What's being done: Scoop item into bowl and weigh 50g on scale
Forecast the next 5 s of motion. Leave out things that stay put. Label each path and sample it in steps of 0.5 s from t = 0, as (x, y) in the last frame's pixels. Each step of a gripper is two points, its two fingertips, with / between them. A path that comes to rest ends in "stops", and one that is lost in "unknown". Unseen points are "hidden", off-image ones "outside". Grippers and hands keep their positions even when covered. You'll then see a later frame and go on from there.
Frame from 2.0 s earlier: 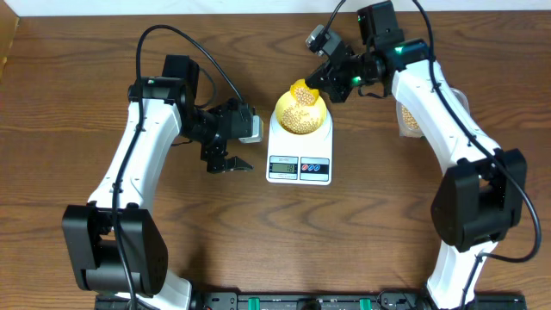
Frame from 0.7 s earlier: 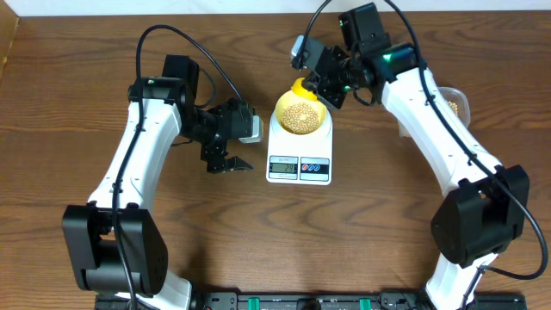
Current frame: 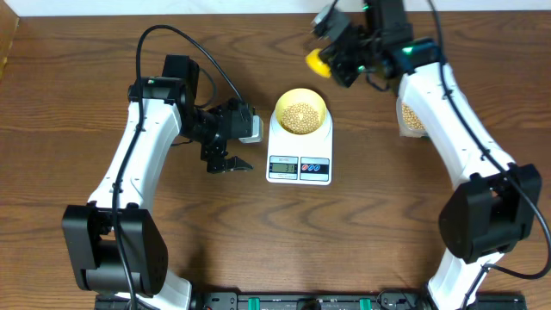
yellow measuring scoop: (325, 61) (393, 56) (430, 54) (409, 51) (384, 22) (382, 7) (391, 24) (444, 63) (457, 90) (451, 100) (447, 101)
robot's right gripper: (325, 54)/(325, 54) (401, 38)/(401, 38) (434, 46)/(434, 46) (402, 40)/(402, 40) (376, 14)/(376, 14) outside (383, 17)/(383, 17) (451, 52)/(451, 52) (454, 82)/(454, 82) (442, 91)/(442, 91) (434, 90)/(434, 90)

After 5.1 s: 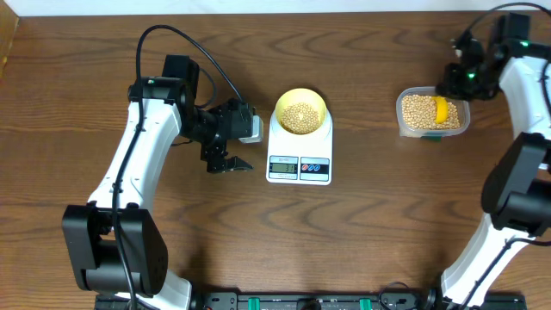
yellow measuring scoop: (447, 102) (452, 101) (457, 101) (460, 97) (461, 90) (460, 83) (415, 70) (360, 74) (328, 84) (314, 87) (311, 81)
robot's right gripper: (438, 89)/(438, 89) (452, 90)/(452, 90) (459, 86)/(459, 86) (466, 86)/(466, 86) (478, 79)/(478, 79) (472, 69)/(472, 69) (425, 54)/(425, 54) (364, 58)/(364, 58) (319, 73)/(319, 73) (304, 75)/(304, 75) (305, 74)/(305, 74)

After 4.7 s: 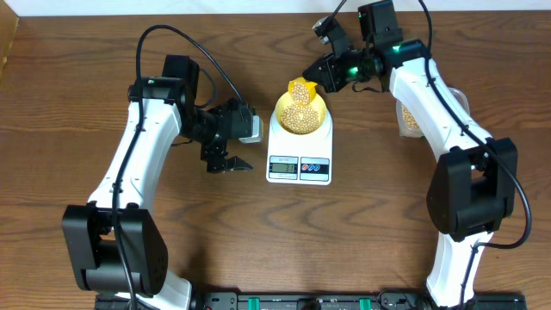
yellow measuring scoop: (311, 86) (311, 78) stops

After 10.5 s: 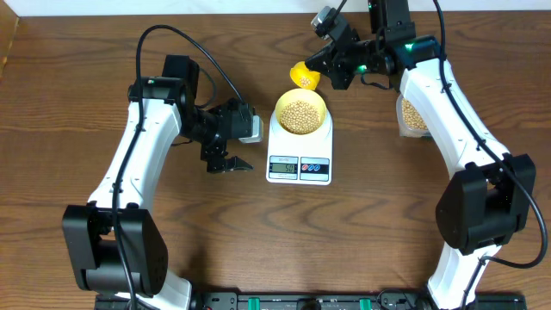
yellow measuring scoop: (313, 72) (313, 72) (316, 59) (380, 73) (443, 86) (447, 93) (450, 100) (451, 99) (458, 100) (461, 102) (462, 102)
robot's right gripper: (307, 64)/(307, 64) (307, 64)/(307, 64) (319, 44)/(319, 44) (419, 42)/(419, 42) (446, 72)/(446, 72) (434, 74)/(448, 79) (423, 70)/(462, 84) (426, 70)/(466, 80) (443, 70)/(488, 78) (455, 71)/(501, 79) (460, 71)/(507, 79)

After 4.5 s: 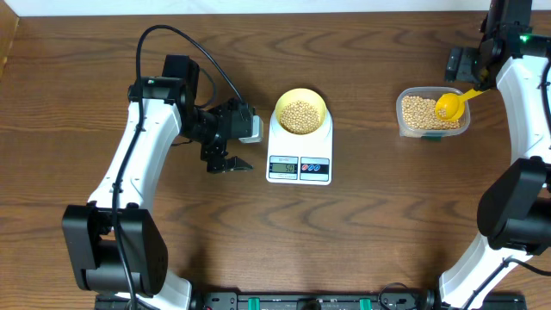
robot's right gripper: (455, 71)/(501, 79) (460, 71)/(507, 79) (446, 59)/(491, 68) stops

